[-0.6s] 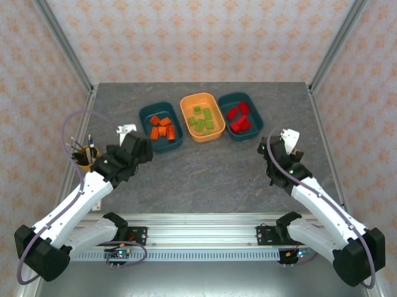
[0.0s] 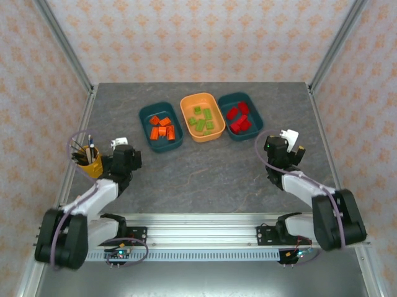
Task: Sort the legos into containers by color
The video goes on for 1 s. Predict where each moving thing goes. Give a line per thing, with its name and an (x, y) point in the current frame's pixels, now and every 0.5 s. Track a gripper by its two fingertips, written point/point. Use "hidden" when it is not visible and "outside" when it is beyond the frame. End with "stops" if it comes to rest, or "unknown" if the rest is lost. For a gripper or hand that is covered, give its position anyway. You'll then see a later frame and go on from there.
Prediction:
robot's left gripper: (110, 157)/(133, 154) (119, 138)/(140, 136) (119, 139)/(140, 137)

